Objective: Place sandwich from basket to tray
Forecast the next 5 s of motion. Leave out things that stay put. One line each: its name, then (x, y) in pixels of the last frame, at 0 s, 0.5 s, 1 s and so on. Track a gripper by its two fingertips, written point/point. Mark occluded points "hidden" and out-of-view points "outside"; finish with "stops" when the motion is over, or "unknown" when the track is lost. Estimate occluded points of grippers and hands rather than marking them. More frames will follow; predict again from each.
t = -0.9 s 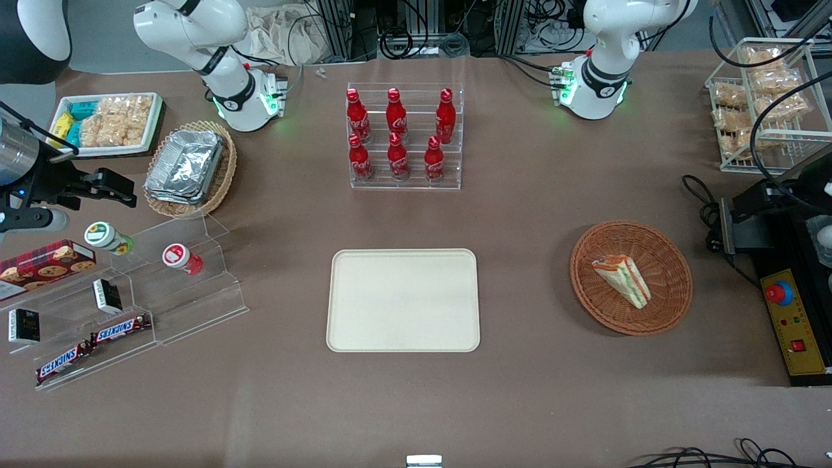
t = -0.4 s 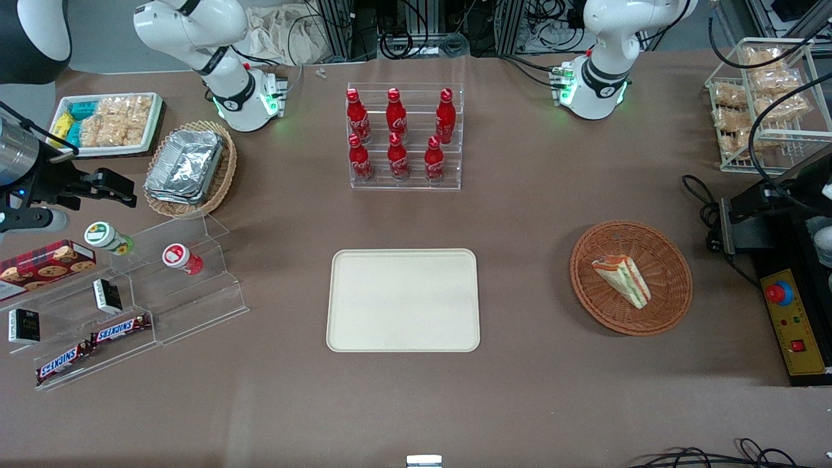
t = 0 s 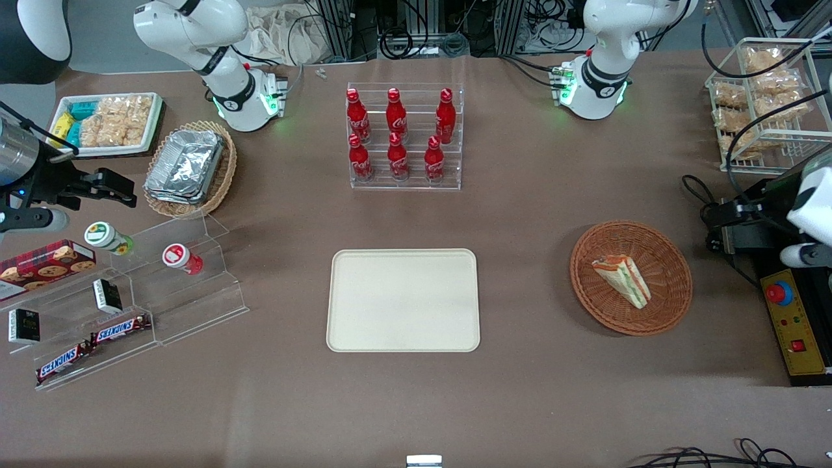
wrapped triangular sandwich: (623, 279) (623, 279) (623, 279) (623, 279) (625, 276) (637, 260) (670, 240) (580, 259) (524, 270) hidden hidden
gripper: (708, 234)/(758, 229) (664, 259)/(705, 248) (634, 274)/(664, 256) (621, 294)/(643, 272) (620, 289)/(635, 275) (638, 267)/(643, 263) (687, 240)/(693, 236) (601, 247)/(607, 245) (487, 269)/(493, 269) (462, 284)/(467, 285) (458, 294)/(465, 295)

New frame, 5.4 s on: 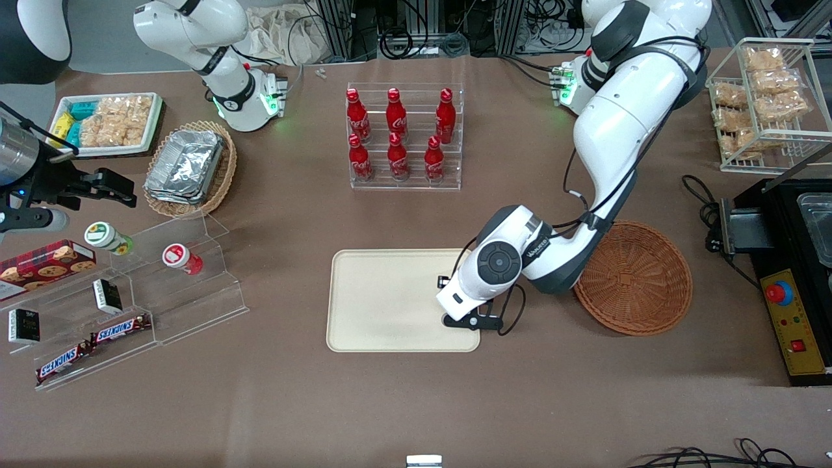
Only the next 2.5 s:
gripper: (450, 293)/(474, 294) (468, 280)/(508, 280) (576, 259)/(627, 257) (635, 237)/(691, 231) (663, 235)/(718, 226) (712, 220)/(769, 212)

